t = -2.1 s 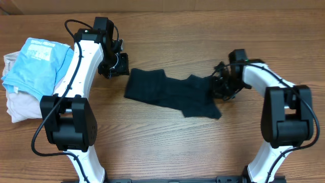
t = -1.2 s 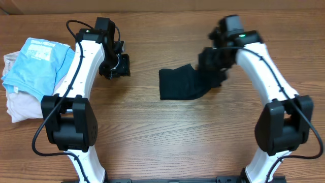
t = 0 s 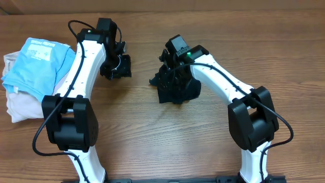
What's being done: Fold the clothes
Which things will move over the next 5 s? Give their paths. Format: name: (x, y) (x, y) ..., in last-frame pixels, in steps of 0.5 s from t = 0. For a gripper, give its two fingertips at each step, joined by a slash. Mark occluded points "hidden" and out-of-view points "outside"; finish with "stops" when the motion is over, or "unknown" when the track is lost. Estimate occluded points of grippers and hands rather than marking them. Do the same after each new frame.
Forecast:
black garment: (177, 86) (177, 85) (177, 85) (177, 85) (177, 85) (175, 85) (172, 85) (169, 86) stops
robot's left gripper: (121, 77)/(131, 76) (140, 61)/(150, 61) (157, 48)/(169, 51) (158, 56)/(169, 58) (160, 56)/(171, 58) (161, 57)/(172, 59) (155, 73)/(165, 76) (137, 81)/(147, 83) (135, 72)/(147, 73) (145, 56)/(159, 57) (154, 64)/(167, 65)
robot's right gripper: (161, 88)/(169, 87) (175, 76)/(184, 74) (177, 90)/(186, 89) (164, 100)/(172, 98) (162, 105)/(169, 103) (186, 85)/(194, 83) (186, 85)/(195, 83) (186, 85)/(196, 83) (187, 89)/(198, 87) (179, 84)/(190, 82) (184, 85)/(185, 84)

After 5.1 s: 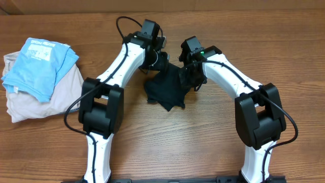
black garment: (167, 86) (170, 87) (172, 88) (172, 88) (172, 88) (171, 89) (171, 90) stops
robot's left gripper: (155, 66)/(168, 68) (156, 74)/(165, 74) (153, 76)/(162, 77) (146, 67)/(160, 68) (149, 78)/(162, 79) (141, 97)/(154, 98) (137, 103)/(149, 105) (132, 95)/(142, 95) (130, 92)/(142, 92) (130, 91)/(142, 91) (139, 84)/(155, 84)
robot's right gripper: (185, 85)/(185, 85) (196, 91)/(196, 91) (196, 95)/(203, 94) (189, 96)/(197, 95) (187, 101)/(195, 100) (187, 109)/(195, 107) (190, 106)/(198, 105) (181, 90)/(190, 88) (165, 96)/(173, 94) (164, 115)/(174, 113) (173, 106)/(182, 103)

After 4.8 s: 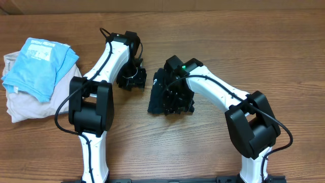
black garment: (171, 92) (171, 92) (171, 92) (171, 92) (140, 77) (100, 62) (69, 58) (45, 62) (43, 62) stops
robot's left gripper: (132, 90)/(144, 90) (146, 75)/(163, 76) (151, 76)/(166, 76) (164, 79)/(165, 79) (133, 65)/(133, 65) (89, 44)/(89, 44) (47, 46)/(48, 46) (16, 63)/(28, 57) outside/(19, 51) (60, 32)/(89, 27) (88, 53)/(115, 54)
robot's right gripper: (167, 115)/(175, 112) (183, 90)/(194, 88) (184, 91)/(195, 88) (185, 91)/(196, 89) (188, 90)/(199, 88) (189, 90)/(200, 87) (189, 91)/(201, 89) (190, 92)/(201, 89) (188, 87)/(199, 84) (191, 53)/(216, 50) (216, 54)/(242, 55)

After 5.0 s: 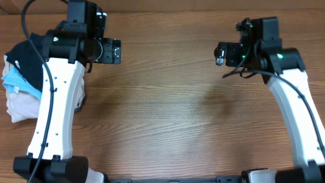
robot's left gripper: (88, 53)/(115, 54) (68, 81)/(102, 78) (69, 118)/(101, 114) (70, 124)/(102, 121) (70, 124)/(102, 121) (70, 124)/(102, 121) (70, 124)/(102, 121) (69, 125)/(101, 121) (85, 106)/(113, 105) (91, 108)/(117, 107) (91, 108)/(117, 107)
robot's right gripper: (216, 54)/(242, 55) (232, 84)/(260, 84) (231, 111)/(259, 112) (233, 112)/(260, 114) (234, 103)/(262, 100) (228, 105)/(255, 102) stops

